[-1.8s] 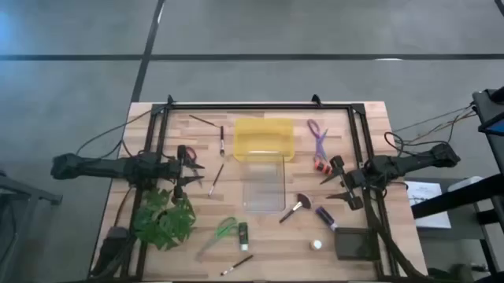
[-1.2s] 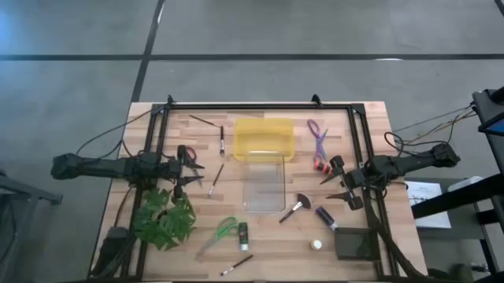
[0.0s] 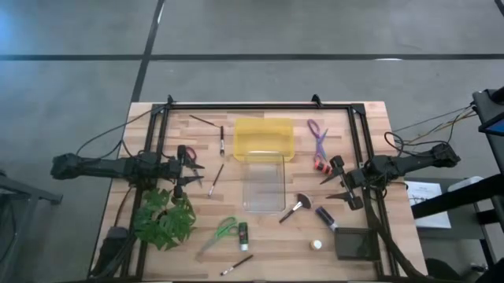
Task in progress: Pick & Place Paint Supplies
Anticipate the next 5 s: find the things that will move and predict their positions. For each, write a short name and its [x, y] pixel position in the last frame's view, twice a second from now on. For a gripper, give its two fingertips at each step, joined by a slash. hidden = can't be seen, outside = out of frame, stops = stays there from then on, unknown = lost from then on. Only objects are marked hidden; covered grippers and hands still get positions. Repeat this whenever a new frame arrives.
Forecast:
robot's right gripper: [325, 198]/[320, 185] [325, 198]/[320, 185] [325, 198]/[320, 185] [325, 198]/[320, 185] [325, 198]/[320, 185] [325, 198]/[320, 185] [325, 198]/[320, 185] [325, 198]/[320, 185] [332, 187]/[326, 173] [327, 161]/[327, 149] [328, 158]/[327, 147]

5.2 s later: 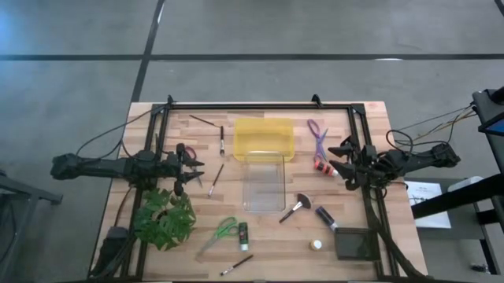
robot's left gripper: [205, 165]/[205, 173] [204, 163]/[205, 171] [204, 164]/[205, 172] [204, 164]/[205, 172] [204, 164]/[205, 171] [204, 163]/[205, 171] [204, 165]/[205, 173] [204, 165]/[205, 173] [204, 161]/[204, 170] [180, 145]/[181, 156] [186, 148]/[187, 159]
robot's right gripper: [328, 161]/[327, 150] [326, 163]/[325, 151] [326, 168]/[325, 155] [322, 172]/[321, 159] [323, 175]/[321, 163] [323, 175]/[321, 163] [319, 176]/[318, 164] [318, 177]/[317, 166] [325, 181]/[320, 169] [314, 178]/[312, 165] [309, 209]/[309, 196]

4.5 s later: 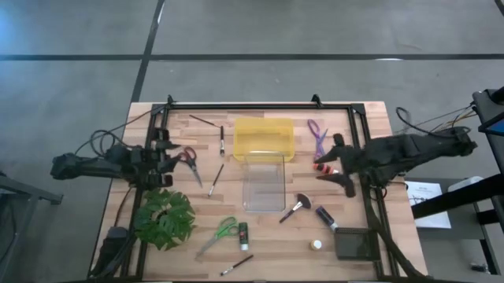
yellow paint bottle with white cap: [316, 244] [316, 244] [316, 244] hidden hidden hidden hidden hidden [353, 240] [359, 240] [361, 241]
robot's right gripper: [314, 178]/[312, 165] [309, 209]/[309, 196] [312, 233]/[313, 219] [314, 247]/[314, 233] [315, 250]/[316, 236] [316, 250]/[317, 236] [317, 245]/[317, 237] [329, 234]/[330, 228] [357, 241]/[359, 235] [366, 242]/[369, 237] [367, 241]/[370, 236]

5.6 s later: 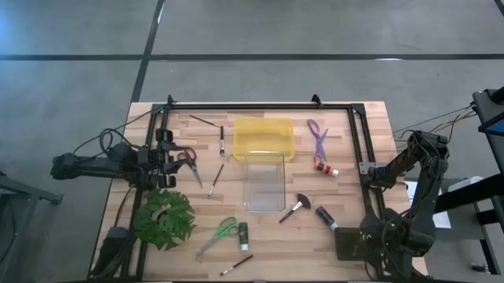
robot's right gripper: [368, 239]/[371, 235] [366, 241]/[374, 228] [362, 236]/[370, 222] [336, 218]/[345, 204] [328, 216]/[334, 202] [323, 218]/[331, 205] [321, 219]/[329, 207] [321, 221]/[329, 210] [322, 220]/[330, 209] [323, 219]/[328, 211] [322, 217]/[324, 213]

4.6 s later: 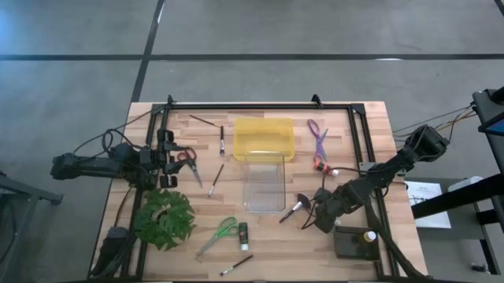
purple paint bottle with white cap: [328, 215] [318, 214] [308, 212] [297, 207] [290, 199] [284, 194] [281, 195] [278, 196] [276, 197] stops
robot's left gripper: [190, 149]/[191, 160] [191, 150]/[192, 160] [210, 155]/[210, 166] [247, 183]/[245, 193] [271, 192]/[268, 200] [270, 192]/[267, 201] [270, 191]/[267, 202] [270, 191]/[266, 207] stops
robot's right gripper: [323, 218]/[327, 212] [319, 219]/[322, 214] [303, 223]/[304, 216] [295, 212]/[294, 205] [288, 208]/[285, 200] [282, 202]/[279, 194] [279, 205]/[276, 197] [277, 203]/[274, 196] [275, 204]/[272, 197] stops

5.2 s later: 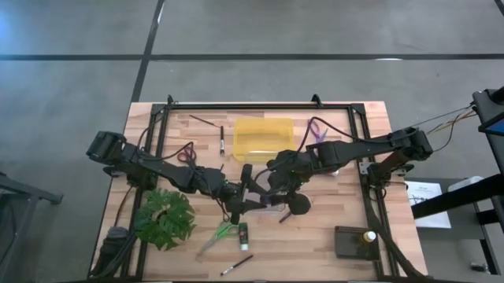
purple paint bottle with white cap: [274, 199] [274, 199] [272, 197] [267, 192] [261, 188] [257, 187] [254, 181] [254, 175] stops
robot's left gripper: [270, 196]/[267, 207] [270, 197]/[267, 205] [269, 197]/[267, 204] [264, 189]/[262, 196] [255, 188]/[253, 197] [249, 183]/[248, 193] [245, 173]/[243, 183] [245, 163]/[242, 173] stops
robot's right gripper: [272, 205]/[268, 198] [272, 206]/[269, 198] [272, 208]/[265, 195] [279, 202]/[272, 183] [284, 193]/[281, 173] [280, 194]/[279, 175] [275, 190]/[277, 176] [273, 191]/[278, 180] [266, 183]/[272, 172] [266, 181]/[270, 172] [266, 180]/[268, 177]

